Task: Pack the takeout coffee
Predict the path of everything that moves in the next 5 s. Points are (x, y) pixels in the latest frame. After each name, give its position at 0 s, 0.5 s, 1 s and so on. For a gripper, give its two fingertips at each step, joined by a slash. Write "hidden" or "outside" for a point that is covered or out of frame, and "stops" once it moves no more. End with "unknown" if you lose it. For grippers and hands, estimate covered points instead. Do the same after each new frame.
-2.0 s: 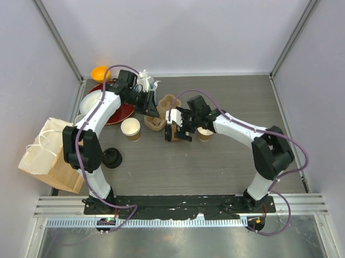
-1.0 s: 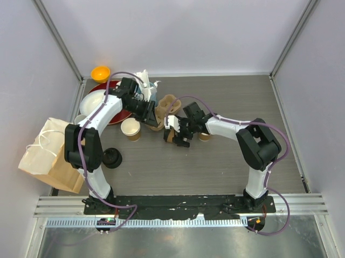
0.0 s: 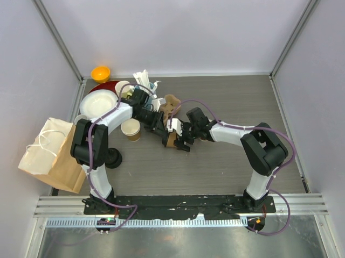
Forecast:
brown paper cup with black lid: (171, 140) (171, 140) (172, 140) (168, 140) (162, 140) (157, 140) (154, 137) (161, 137) stops
robot's left gripper: (163, 135)/(166, 136) (164, 138)/(166, 138) (164, 141)/(165, 141) (166, 141)/(166, 141) (163, 138)/(163, 138) (155, 138)/(156, 139) (151, 139)/(151, 139) (159, 139)/(159, 139) (165, 128)/(165, 139) (143, 120)/(148, 127) (105, 156)/(112, 160)
robot's right gripper: (177, 149)/(179, 134) (177, 148)/(179, 134) (177, 148)/(179, 134) (177, 149)/(179, 134) (177, 145)/(180, 129) (181, 139)/(186, 120) (193, 129)/(205, 111) (195, 130)/(208, 111) (195, 130)/(207, 112) (192, 123)/(206, 106) (190, 129)/(204, 113)

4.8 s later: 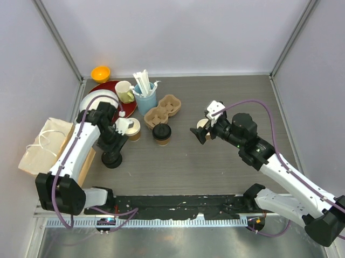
black plastic lid: (112, 157) (112, 157) (112, 157) (113, 156) (115, 155) (117, 154) (116, 154) (116, 154) (116, 154) (114, 145) (115, 131)
stack of black lids: (112, 159) (112, 159) (112, 159) (114, 158) (117, 157) (119, 156) (117, 156) (117, 156) (118, 157) stops
robot's left gripper: (110, 153)/(117, 158) (105, 151)/(111, 154) (107, 150)/(110, 152) (108, 151)/(109, 152) (107, 147)/(108, 148) (110, 150)/(111, 150) (107, 153)/(108, 153) (108, 152)/(109, 152) (108, 152)/(109, 152) (106, 149)/(107, 149) (107, 129)/(108, 129)
robot's right gripper: (191, 128)/(205, 112) (189, 131)/(201, 114) (187, 133)/(199, 116) (187, 134)/(199, 117) (187, 135)/(197, 118) (146, 152)/(153, 141) (126, 158)/(130, 153) (126, 153)/(130, 149) (126, 154)/(130, 150) (127, 154)/(131, 150) (130, 151)/(134, 145)

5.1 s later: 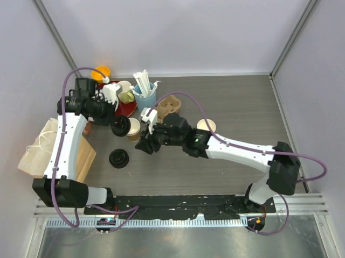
brown paper cup: (205, 130) (205, 130) (205, 130) (204, 131) (194, 138) (185, 149) stops
black plastic lid: (121, 126) (157, 116) (174, 120) (176, 123) (175, 128) (173, 134) (177, 138) (185, 147) (189, 143) (186, 147) (185, 148)
robot's left gripper: (114, 122)/(114, 122) (150, 110)/(150, 111) (171, 114)/(171, 114) (173, 117)/(173, 117) (173, 122)/(173, 122) (170, 127)/(170, 128) (175, 128)/(175, 129) (184, 140)/(184, 141) (189, 136)/(189, 137) (185, 140)/(185, 141) (185, 141)/(185, 142)
robot's right gripper: (137, 145)/(140, 139) (205, 105)/(213, 104) (212, 119)/(220, 119) (211, 124)/(215, 124) (199, 133)/(200, 133) (192, 143)/(193, 142) (192, 143)/(201, 140) (221, 127)/(231, 128) (223, 130)/(233, 130) stops

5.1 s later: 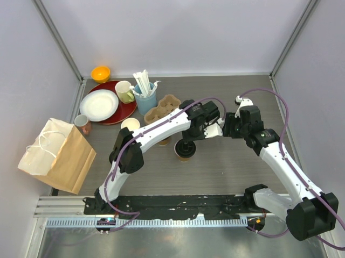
robot's left gripper: (185, 140)/(185, 141) (184, 141)/(184, 141) (183, 141)/(183, 142) (182, 140)/(182, 144) (183, 136)/(185, 143) (162, 133)/(163, 134) (164, 149)/(168, 150) (169, 148)/(171, 147) (170, 147)/(172, 147) (171, 148)/(173, 148) (173, 149)/(173, 148)
robot's right gripper: (223, 130)/(233, 130) (223, 130)/(233, 130) (222, 130)/(232, 130) (222, 130)/(232, 130) (220, 131)/(230, 131) (207, 132)/(214, 131) (195, 146)/(199, 146) (193, 147)/(196, 148) (192, 148)/(194, 149) stops

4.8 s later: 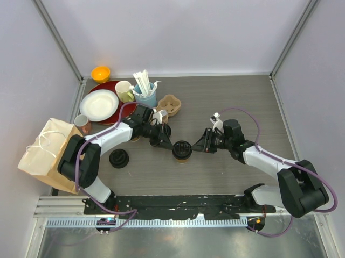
robot's left gripper: (173, 148)/(173, 148) (174, 150)/(174, 150) (175, 151)/(175, 151) (176, 150)/(177, 150) (175, 148)/(177, 148) (171, 148)/(174, 148) (169, 146)/(172, 146) (170, 135)/(174, 135) (179, 126)/(183, 126) (188, 132)/(190, 133) (180, 134)/(182, 135)
robot's right gripper: (191, 148)/(193, 149) (192, 149)/(192, 149) (193, 148)/(193, 148) (194, 148)/(195, 148) (194, 148)/(197, 148) (191, 141)/(194, 141) (190, 136)/(194, 136) (193, 137)/(200, 135) (189, 163)/(190, 162) (184, 160)/(184, 160) (191, 149)/(191, 149)

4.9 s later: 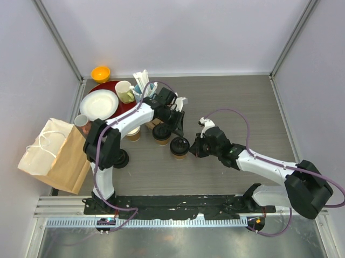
robot's left gripper: (180, 135)/(183, 135) (175, 125)/(179, 126) (169, 121)/(172, 122) (167, 135)/(169, 137) (163, 150)/(161, 158) (176, 161)/(173, 168) (179, 153)/(178, 159) (178, 155)/(176, 160) (176, 153)/(174, 158) (174, 150)/(172, 154) (176, 151)/(174, 154)
robot's right gripper: (190, 150)/(190, 150) (188, 139)/(195, 135) (179, 138)/(184, 130) (178, 140)/(183, 133) (182, 124)/(187, 121) (183, 126)/(187, 125) (182, 128)/(185, 128) (181, 131)/(184, 131) (182, 136)/(185, 135) (187, 138)/(189, 138) (188, 138)/(190, 138)

